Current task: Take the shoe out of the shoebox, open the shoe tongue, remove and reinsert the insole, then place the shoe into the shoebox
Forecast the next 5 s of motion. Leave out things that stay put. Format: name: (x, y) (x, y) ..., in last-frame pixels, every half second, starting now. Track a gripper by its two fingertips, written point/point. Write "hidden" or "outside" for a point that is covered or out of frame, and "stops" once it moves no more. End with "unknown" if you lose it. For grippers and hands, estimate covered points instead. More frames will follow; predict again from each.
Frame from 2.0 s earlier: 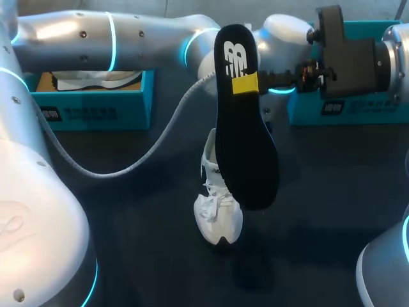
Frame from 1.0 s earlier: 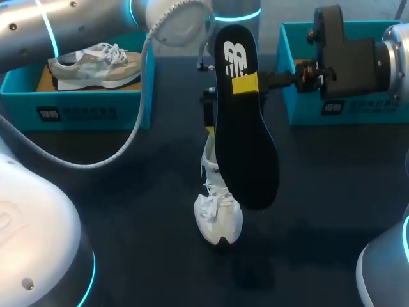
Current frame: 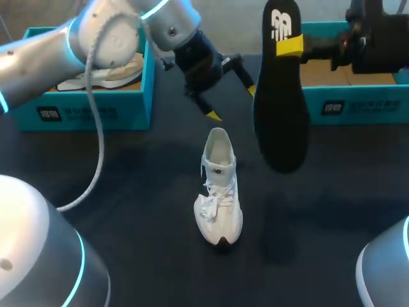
black and blue insole: (281, 87) (294, 74) (293, 66) (293, 65) (289, 75) (280, 81) (262, 84) (258, 84) (255, 82) (247, 80) (229, 86)
robot's left gripper: (253, 98)/(222, 117) (249, 80)/(224, 105) (247, 71)/(226, 98) (243, 66)/(228, 95) (234, 62)/(227, 94) (233, 64)/(230, 94) (245, 69)/(244, 88) (253, 75)/(252, 85) (257, 81)/(257, 83) (249, 77)/(249, 80) (231, 82)/(231, 85)
robot's right gripper: (276, 51)/(276, 51) (287, 37)/(287, 38) (282, 30)/(282, 31) (285, 27)/(284, 28) (286, 39)/(286, 40) (275, 50)/(275, 52) (256, 54)/(256, 55) (250, 54)/(250, 55) (246, 56)/(246, 57) (250, 49)/(251, 72) (272, 53)/(273, 82)

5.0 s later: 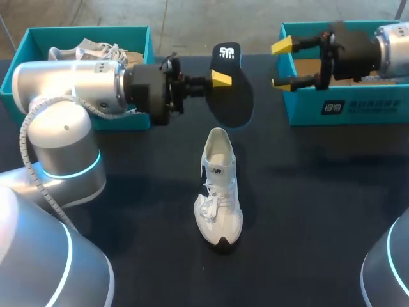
black and blue insole: (229, 86) (224, 85) (224, 84) (221, 79) (218, 75) (217, 73) (216, 82) (216, 93) (217, 99) stops
robot's left gripper: (231, 82)/(231, 85) (226, 82)/(226, 85) (226, 79)/(226, 81) (223, 80)/(222, 83) (218, 73)/(218, 75) (219, 71)/(219, 72) (218, 77)/(219, 77) (219, 81)/(220, 80) (218, 81)/(218, 79) stops
robot's right gripper: (272, 53)/(273, 82) (288, 57)/(288, 85) (288, 57)/(287, 85) (288, 57)/(287, 85) (288, 57)/(287, 85) (288, 57)/(287, 85) (288, 57)/(287, 85) (288, 57)/(287, 85) (288, 57)/(287, 85) (279, 37)/(288, 67) (258, 28)/(279, 58)

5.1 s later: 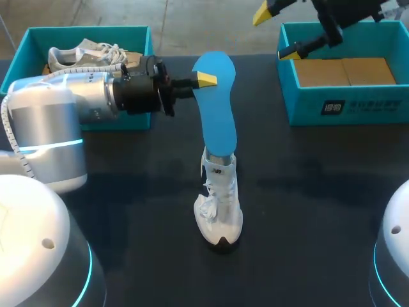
robot's right gripper: (253, 25)/(277, 55) (248, 27)/(278, 52) (219, 44)/(257, 60) (201, 39)/(244, 51) (190, 42)/(237, 48) (187, 43)/(235, 43) (185, 43)/(232, 42) (185, 44)/(233, 42) (182, 42)/(230, 41) (193, 44)/(241, 44) (202, 42)/(251, 42)

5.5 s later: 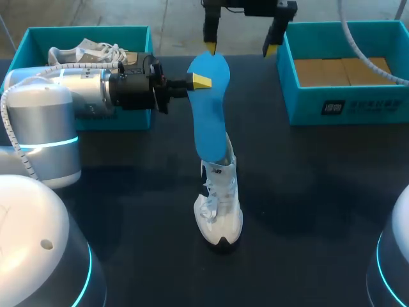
black and blue insole: (209, 104) (209, 104) (209, 104) (209, 104) (209, 104) (209, 104) (209, 104) (209, 104) (209, 104) (208, 101) (206, 92)
robot's right gripper: (215, 53)/(262, 55) (227, 62)/(272, 67) (242, 63)/(283, 72) (253, 63)/(289, 77) (253, 61)/(279, 80) (253, 61)/(273, 82) (250, 64)/(265, 86) (249, 66)/(262, 88) (249, 66)/(259, 89) stops

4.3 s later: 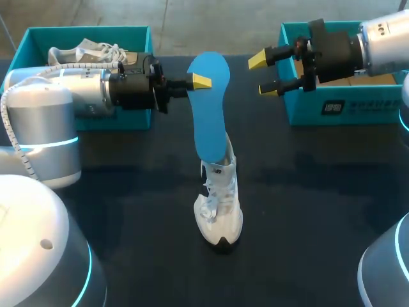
black and blue insole: (209, 104) (206, 97) (207, 79) (210, 59) (204, 61) (203, 57) (203, 61) (207, 61) (217, 67) (224, 67) (227, 65)
robot's left gripper: (211, 85)/(211, 83) (209, 83)/(209, 82) (208, 70)/(208, 70) (212, 60)/(212, 61) (208, 66)/(208, 68) (207, 59)/(207, 61) (206, 63)/(206, 65) (210, 62)/(210, 64) (219, 69)/(219, 71) (227, 68)/(227, 69) (230, 66)/(230, 68)
robot's right gripper: (249, 67)/(259, 89) (249, 66)/(259, 89) (249, 66)/(259, 89) (249, 66)/(259, 89) (249, 66)/(259, 88) (249, 66)/(259, 89) (249, 66)/(259, 89) (249, 66)/(259, 88) (244, 67)/(253, 90) (236, 73)/(241, 84) (232, 76)/(235, 84)

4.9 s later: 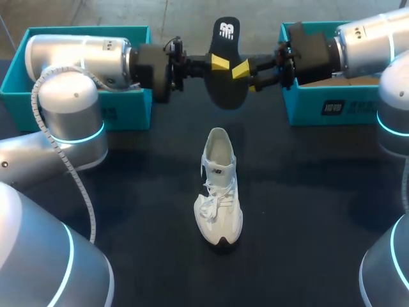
black and blue insole: (226, 65) (229, 66) (231, 68) (232, 68) (231, 67) (235, 66) (234, 55) (233, 50) stops
robot's left gripper: (229, 66)/(228, 68) (233, 65)/(233, 67) (234, 67)/(233, 68) (234, 68)/(234, 69) (233, 60)/(232, 69) (222, 53)/(220, 79) (193, 49)/(191, 82) (184, 54)/(182, 92) (185, 54)/(182, 93) (185, 54)/(183, 93) (186, 59)/(183, 97)
robot's right gripper: (233, 76)/(237, 84) (229, 77)/(231, 83) (230, 79)/(231, 81) (230, 79)/(231, 80) (230, 79)/(230, 80) (233, 78)/(233, 79) (239, 70)/(240, 70) (230, 65)/(230, 64) stops

